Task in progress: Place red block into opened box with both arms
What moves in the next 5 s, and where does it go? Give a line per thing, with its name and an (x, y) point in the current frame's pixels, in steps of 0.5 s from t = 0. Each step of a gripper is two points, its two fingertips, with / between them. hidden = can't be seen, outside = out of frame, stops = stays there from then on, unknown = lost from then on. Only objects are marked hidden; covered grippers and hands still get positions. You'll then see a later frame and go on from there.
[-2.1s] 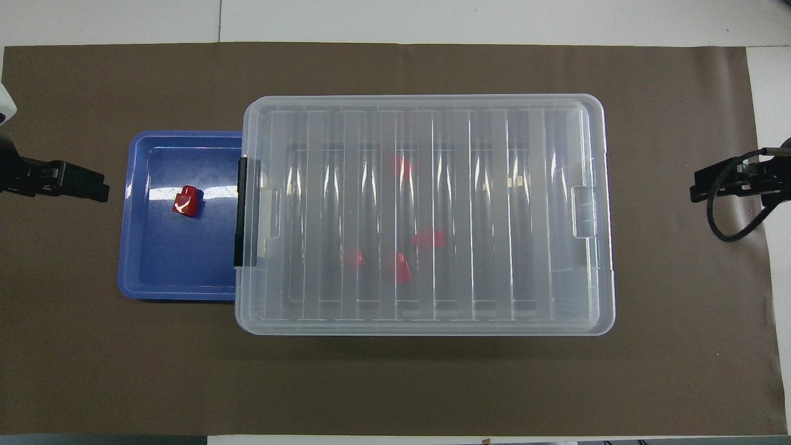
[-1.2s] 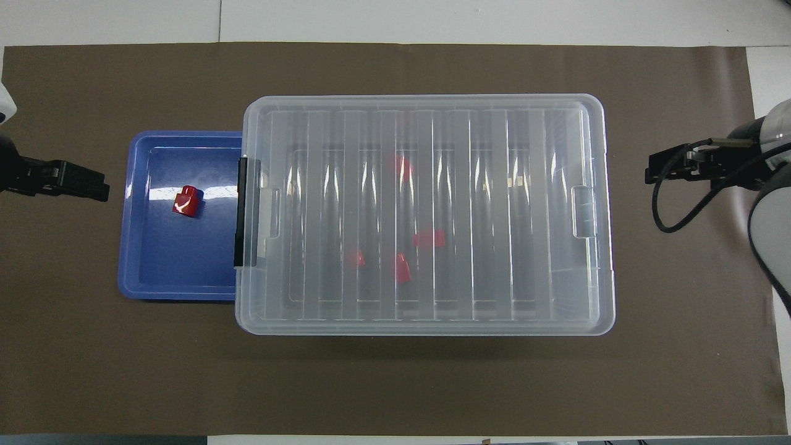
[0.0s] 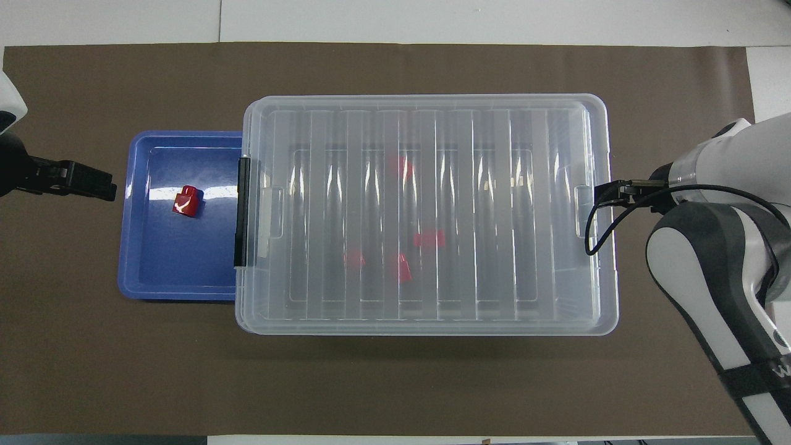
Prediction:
clear plastic lid: (431, 215) (458, 215) (488, 215) (523, 215) (551, 216) (572, 216) stops
red block: (187, 201) (187, 201) (187, 201) (187, 201) (187, 201) (186, 201) (172, 201) (186, 185) (268, 189) (312, 195) (326, 196)
robot's left gripper: (104, 190)/(35, 185) (125, 179)/(62, 174) (166, 191)/(113, 188) (189, 195)/(143, 191) (195, 200)/(153, 192) (194, 203)/(168, 197) (173, 204)/(156, 200) (191, 186)/(170, 184) (272, 191)/(252, 193) (322, 193)/(304, 195) (332, 194)/(316, 196)
robot's right gripper: (652, 205)/(602, 200) (678, 204)/(628, 203) (709, 202)/(658, 204) (745, 203)/(694, 208) (775, 204)/(723, 212) outside/(743, 215) outside/(751, 217) outside/(742, 215) outside/(746, 206) (787, 201)/(723, 203) (788, 202)/(724, 204)

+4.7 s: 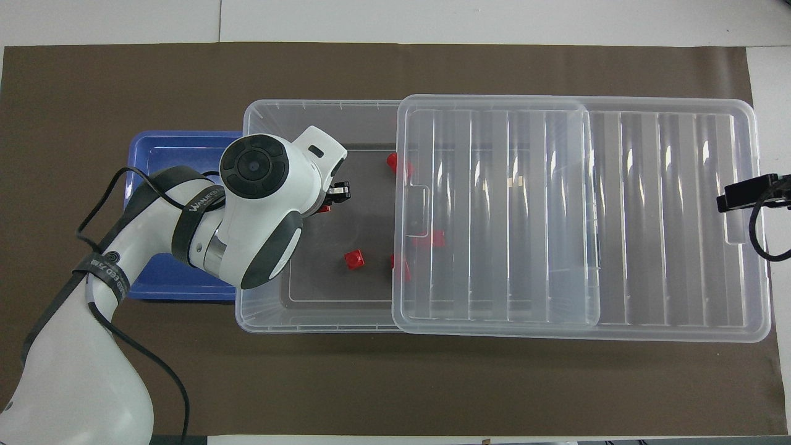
clear plastic lid: (578, 216) (578, 216) (578, 216) (578, 216) (578, 216) (571, 216) (539, 214) (485, 213) (451, 214) (439, 215) (434, 215)
robot's left gripper: (325, 195)/(308, 198) (335, 192)/(320, 195) (344, 183)/(309, 189) (315, 185)/(261, 196) (220, 182)/(160, 187) (146, 179)/(82, 177) (99, 183)/(33, 182) stops
robot's right gripper: (788, 201)/(724, 203) (790, 203)/(726, 204) (784, 203)/(754, 205) outside (781, 213)/(781, 213) (767, 215)/(766, 215) (722, 205)/(721, 205) (664, 202)/(664, 202) (634, 205)/(633, 205) (620, 208)/(620, 208) (618, 209)/(617, 208)

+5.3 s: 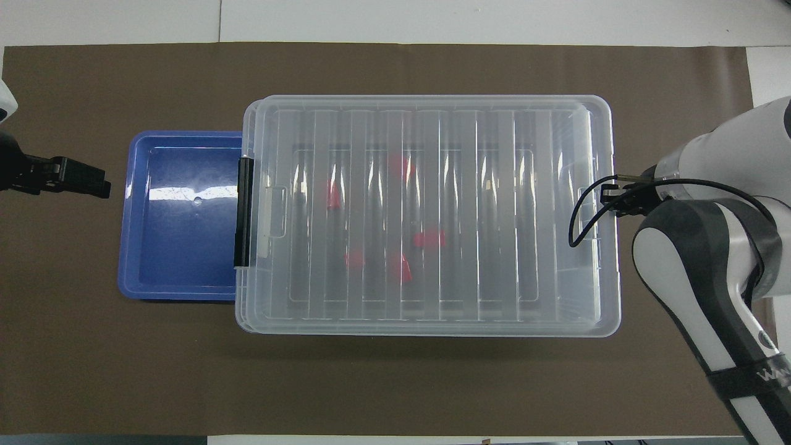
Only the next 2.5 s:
robot's right gripper: (617, 209)/(616, 209) (609, 209)/(609, 209) (666, 203)/(657, 202) (746, 203)/(689, 192) (777, 197)/(711, 189) (771, 194)/(706, 188)

